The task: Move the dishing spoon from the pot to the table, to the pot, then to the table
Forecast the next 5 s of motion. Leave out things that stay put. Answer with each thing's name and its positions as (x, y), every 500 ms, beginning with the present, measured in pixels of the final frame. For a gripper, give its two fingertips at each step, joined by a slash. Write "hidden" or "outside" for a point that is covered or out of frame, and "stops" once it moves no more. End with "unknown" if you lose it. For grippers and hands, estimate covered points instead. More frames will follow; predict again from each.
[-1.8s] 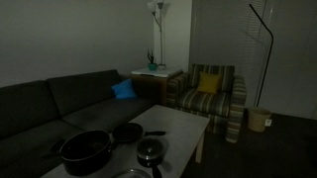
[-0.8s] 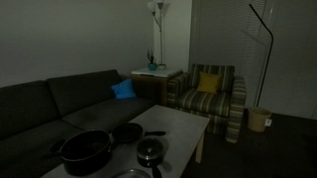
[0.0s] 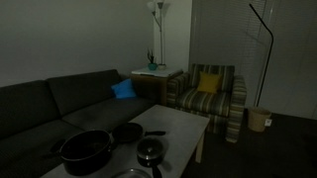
gripper: outside (32, 75)/(18, 64) (37, 81)/(23, 70) (33, 85)/(18, 74) (52, 103)/(38, 93) (54, 125)/(40, 116) (48, 134)/(34, 124) (45, 153)/(35, 141) (54, 160)/(48, 147) (58, 160)/(53, 147) (53, 166)/(48, 152)

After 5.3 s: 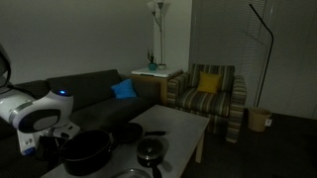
black dishing spoon: (68, 155) (68, 155) (68, 155) (68, 155) (67, 154) (65, 151) (62, 148) (60, 146) (58, 149) (56, 151) (58, 160)
gripper: (52, 168)/(47, 155) (55, 168)/(50, 155) (61, 166)/(57, 157) (59, 162)/(58, 160) (58, 161)/(58, 160) (59, 155)/(58, 154) (61, 150)/(60, 149) (58, 153)/(58, 151) (66, 154)/(66, 152) (52, 154)/(52, 153) (39, 168)/(39, 166)

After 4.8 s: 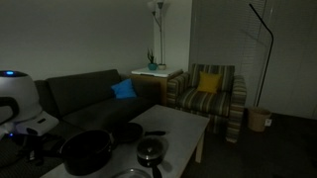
black dishing spoon: (55, 155) (63, 167) (93, 176) stops
gripper: (42, 163)/(42, 161) (40, 174)/(40, 172) outside outside outside outside outside/(62, 165) (60, 172)/(61, 156) (59, 165)/(58, 150) (59, 159)/(58, 145) (61, 162)/(60, 147)

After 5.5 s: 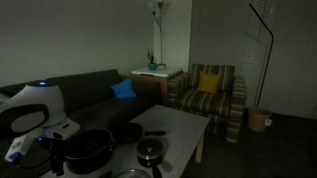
gripper: (62, 173)/(63, 157) outside/(64, 170) outside outside outside outside outside outside outside outside outside

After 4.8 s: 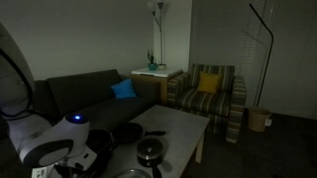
gripper: outside (68, 174)/(68, 170) (60, 170)/(61, 165) outside/(56, 169) outside/(49, 168) outside/(51, 174) outside/(59, 176) outside/(61, 174) outside/(62, 176) outside outside

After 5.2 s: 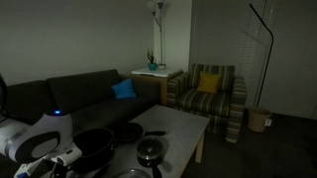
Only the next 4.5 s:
black dishing spoon: (91, 176) (91, 172) (90, 168) (90, 164) (87, 148) (84, 133) (82, 127) (84, 136) (85, 142) (86, 145)
gripper: outside outside outside (77, 173)/(79, 168) (77, 147)/(77, 143) (65, 128)/(64, 124) (69, 138)/(67, 134) (62, 145)/(60, 140) (62, 150)/(61, 145) (65, 151)/(65, 145)

